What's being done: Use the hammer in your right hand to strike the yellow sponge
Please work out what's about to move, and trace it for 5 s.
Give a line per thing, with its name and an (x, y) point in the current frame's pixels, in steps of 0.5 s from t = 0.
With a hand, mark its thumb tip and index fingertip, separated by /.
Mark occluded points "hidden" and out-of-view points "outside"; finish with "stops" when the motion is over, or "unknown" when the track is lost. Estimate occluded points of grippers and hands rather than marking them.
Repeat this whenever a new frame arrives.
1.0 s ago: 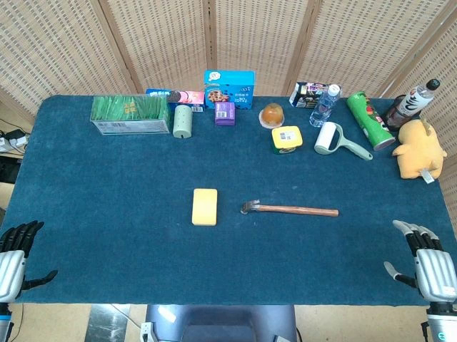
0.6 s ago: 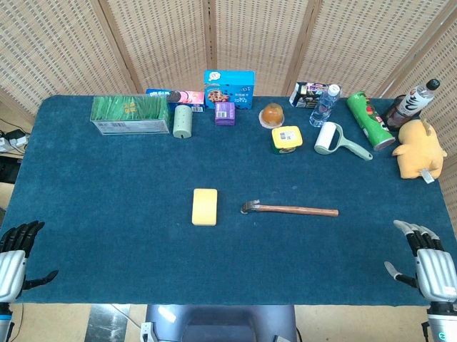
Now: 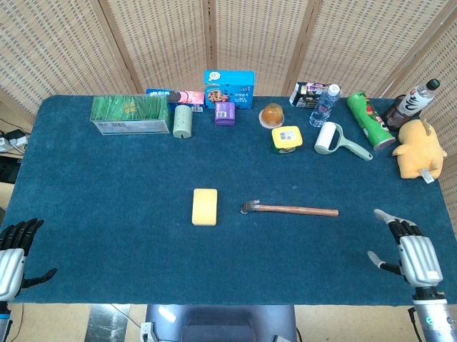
claw hammer with wooden handle: (289, 209) (289, 209) (289, 209) (289, 209) (291, 212) (283, 209) (264, 207) (254, 211) (250, 214) (246, 213) (251, 213)
left robot hand: (56, 269)/(44, 221) (56, 266)/(45, 218) (50, 264)/(38, 216) (46, 264)/(33, 217) (33, 270)/(16, 223) (35, 271)/(19, 224) (33, 273)/(17, 227) (31, 275)/(15, 228) (35, 274)/(20, 228) stops
right robot hand: (368, 252)/(375, 211) (321, 230)/(318, 201) (289, 223)/(283, 198) (281, 217)/(278, 199) (272, 214)/(273, 204) (261, 209)/(266, 202) (244, 207)/(252, 200) (234, 214)/(238, 206) (229, 218)/(232, 210) (227, 215)/(231, 208) (231, 215)/(234, 208)

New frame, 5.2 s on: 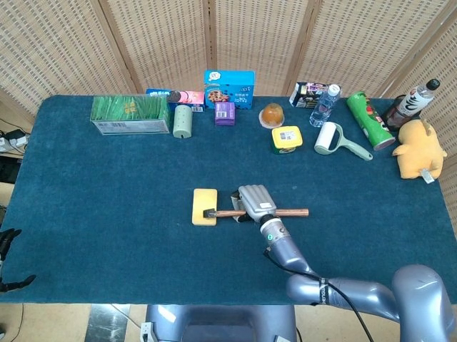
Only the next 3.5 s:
claw hammer with wooden handle: (256, 213) (254, 212) (289, 209) (304, 211) (303, 215) stops
left robot hand: (35, 276)/(21, 231) (39, 276)/(26, 231) (44, 277)/(32, 232) (46, 278)/(35, 232) (47, 278)/(35, 232) (44, 276)/(32, 230) (43, 266)/(34, 233) (53, 267)/(46, 238)
right robot hand: (234, 217)/(236, 209) (233, 216)/(234, 208) (266, 209)/(269, 202) (282, 211)/(280, 199) (283, 213)/(278, 186) (291, 212)/(284, 175) (333, 214)/(337, 207) (371, 241)/(377, 242)

